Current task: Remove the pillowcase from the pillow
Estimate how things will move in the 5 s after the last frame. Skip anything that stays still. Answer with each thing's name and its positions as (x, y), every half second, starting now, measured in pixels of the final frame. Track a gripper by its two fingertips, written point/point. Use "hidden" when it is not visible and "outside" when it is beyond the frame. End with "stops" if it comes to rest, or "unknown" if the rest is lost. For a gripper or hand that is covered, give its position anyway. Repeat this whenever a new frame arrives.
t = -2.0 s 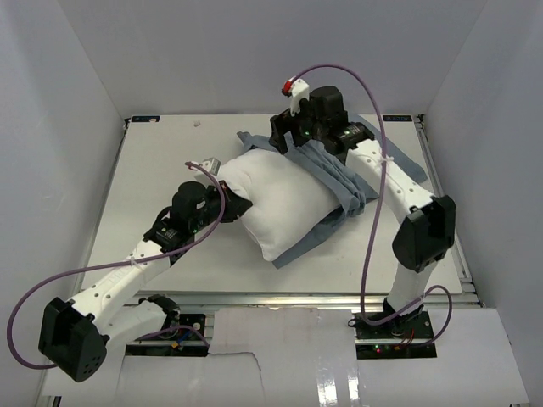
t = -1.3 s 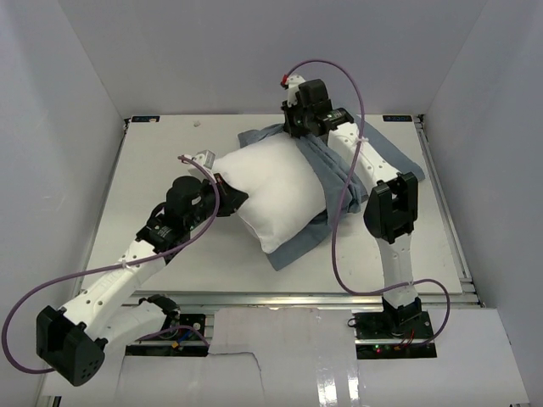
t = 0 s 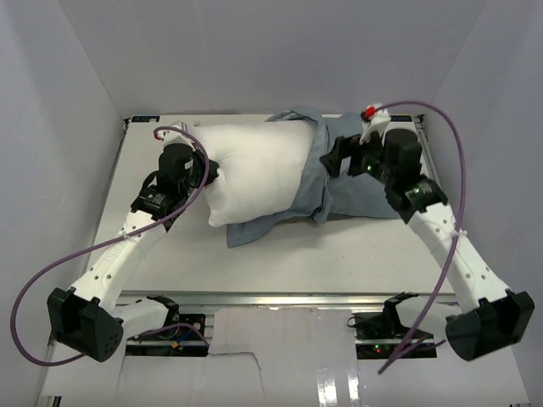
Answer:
white pillow: (273, 170) (274, 170) (273, 167) (273, 156) (273, 161) (272, 180) (271, 186) (266, 183) (262, 178) (263, 172) (263, 169)
robot's left gripper: (217, 164)/(217, 164) (219, 163)/(219, 163) (219, 160)/(219, 160) (213, 146)/(213, 146) (214, 155)/(214, 155) (221, 195)/(221, 195) (222, 204)/(222, 204) (217, 196)/(217, 196) (207, 185)/(207, 185) (204, 167)/(204, 167) (204, 163)/(204, 163)
robot's right gripper: (320, 158)/(346, 149) (291, 216)/(316, 206) (301, 210)/(301, 210) (345, 198)/(345, 198) (348, 197)/(349, 197) (330, 153)/(356, 148) (270, 133)/(290, 121) (290, 120)/(290, 120) (322, 119)/(322, 119) (334, 122)/(355, 122) (324, 180)/(346, 174)

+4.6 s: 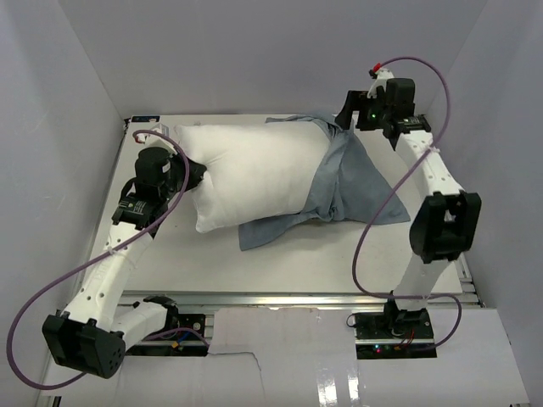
white pillow: (263, 171) (263, 169) (262, 165) (264, 157) (257, 155) (242, 157) (241, 159) (240, 158) (238, 151) (214, 132) (219, 139)
blue-grey pillowcase: (331, 185) (330, 183) (333, 179) (331, 176) (321, 177) (312, 183) (313, 183) (311, 183) (307, 180) (285, 173) (289, 169)
robot's left gripper: (203, 166)/(203, 166) (205, 163)/(205, 163) (208, 162)/(208, 162) (208, 141)/(208, 141) (182, 144)/(182, 144) (178, 148)/(178, 148) (178, 157)/(178, 157) (173, 150)/(173, 150) (174, 140)/(174, 140) (148, 100)/(148, 100) (156, 123)/(156, 123)
robot's right gripper: (335, 120)/(357, 120) (320, 188)/(342, 182) (310, 213)/(332, 208) (343, 199)/(344, 199) (352, 198)/(353, 198) (350, 175)/(369, 175) (356, 164)/(372, 166) (360, 189)/(377, 192) (361, 196)/(367, 197) (401, 198)/(401, 198) (335, 166)/(346, 166)

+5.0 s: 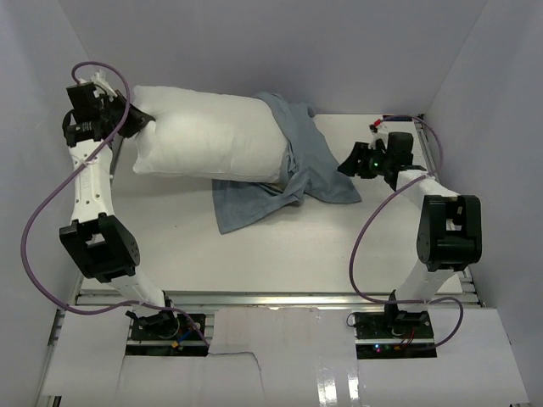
white pillow: (217, 137) (231, 156) (231, 158) (231, 159) (226, 158) (225, 175) (223, 178) (221, 178) (220, 175) (220, 171) (217, 169)
blue-grey pillowcase: (288, 170) (299, 161) (300, 160) (300, 162) (295, 175) (306, 196) (306, 199) (306, 197) (308, 194) (307, 192) (301, 192)
robot's left gripper: (154, 118)/(154, 118) (149, 147)/(166, 136) (198, 113)/(222, 104) (218, 138)/(237, 132) (226, 132)/(226, 132) (229, 149)/(229, 149) (230, 148)/(230, 148) (227, 145)/(227, 145) (226, 144)/(226, 144) (222, 137)/(222, 137) (212, 138)/(212, 138)
robot's right gripper: (340, 168)/(351, 169) (330, 151)/(344, 150) (330, 140)/(349, 138) (321, 155)/(340, 153) (305, 190)/(327, 186) (292, 140)/(316, 133) (270, 136)/(283, 133) (293, 126)/(294, 126) (319, 129)/(319, 129) (332, 128)/(332, 128) (332, 122)/(353, 124)

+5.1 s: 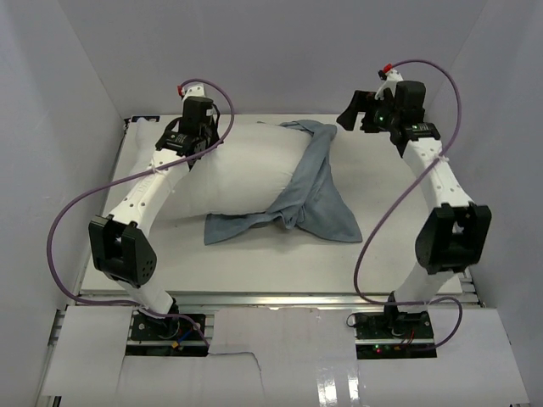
white pillow: (216, 169) (217, 169) (222, 169) (234, 169) (243, 170) (223, 178) (206, 180) (192, 179) (179, 178) (188, 181) (197, 183)
blue-grey pillowcase: (300, 192) (300, 192) (305, 189) (319, 183) (333, 178) (343, 179) (344, 180) (348, 182) (351, 183) (347, 184) (343, 184)
robot's left gripper: (211, 138)/(211, 138) (213, 137)/(213, 137) (215, 133)/(215, 133) (218, 134)/(218, 134) (210, 128)/(210, 128) (202, 130)/(202, 130) (182, 137)/(182, 137) (171, 140)/(171, 140) (164, 138)/(164, 138) (172, 155)/(172, 155) (163, 156)/(179, 135)
robot's right gripper: (336, 120)/(359, 120) (295, 209)/(319, 200) (305, 206)/(305, 206) (350, 192)/(350, 192) (391, 188)/(391, 188) (396, 188)/(396, 188) (411, 188)/(411, 188) (416, 189)/(416, 189) (419, 191)/(419, 191) (391, 204)/(391, 204) (379, 197)/(403, 209)

